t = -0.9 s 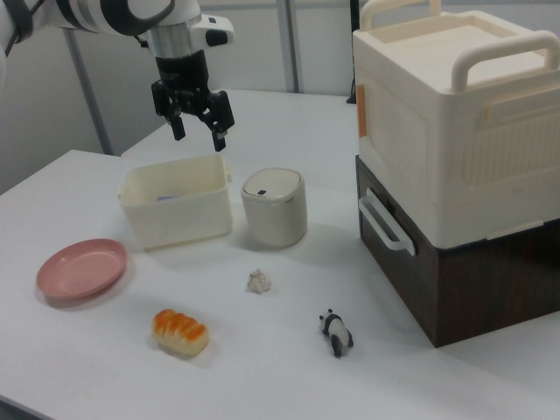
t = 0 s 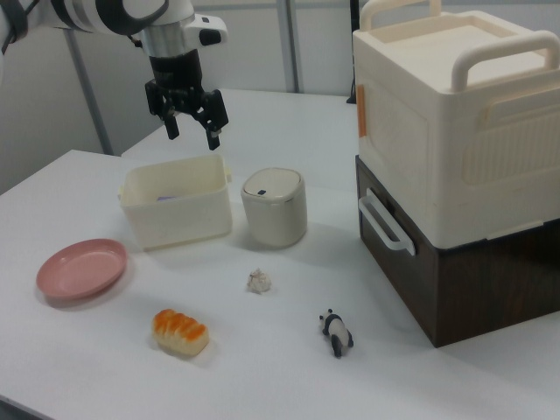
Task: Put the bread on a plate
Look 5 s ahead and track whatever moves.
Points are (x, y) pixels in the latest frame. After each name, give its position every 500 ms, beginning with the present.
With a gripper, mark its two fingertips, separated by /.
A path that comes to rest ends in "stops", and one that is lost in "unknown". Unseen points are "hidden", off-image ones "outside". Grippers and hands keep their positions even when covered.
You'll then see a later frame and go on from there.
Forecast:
gripper: (214, 148)/(177, 139) (215, 149)/(178, 141) (216, 151)/(179, 142) (216, 150)/(178, 143) (207, 159)/(166, 153) (187, 189)/(141, 193) (172, 236)/(128, 247) (179, 276)/(135, 294) (189, 293)/(146, 315) (185, 308)/(145, 332) (193, 308)/(158, 333)

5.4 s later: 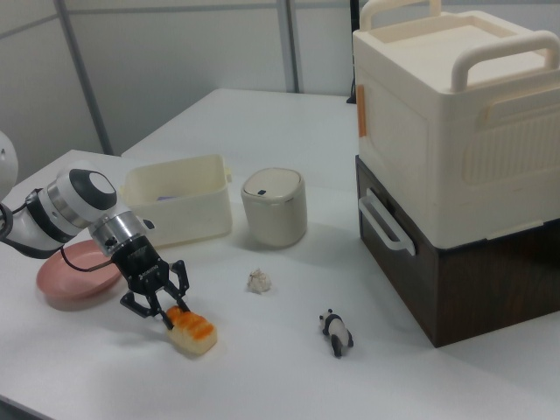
orange-topped bread loaf: (191, 331) (180, 295) (163, 264) (131, 245) (98, 226) (90, 228) (94, 241) (97, 254) stops
gripper: (190, 315)/(172, 329) (189, 307)/(178, 316) (157, 246)/(144, 252) (118, 221)/(105, 223) (110, 204)/(99, 203) (84, 229)/(74, 228) (93, 240)/(76, 239) (97, 228)/(65, 229) (170, 183)/(136, 182) (216, 143)/(181, 131) (216, 145)/(181, 133)

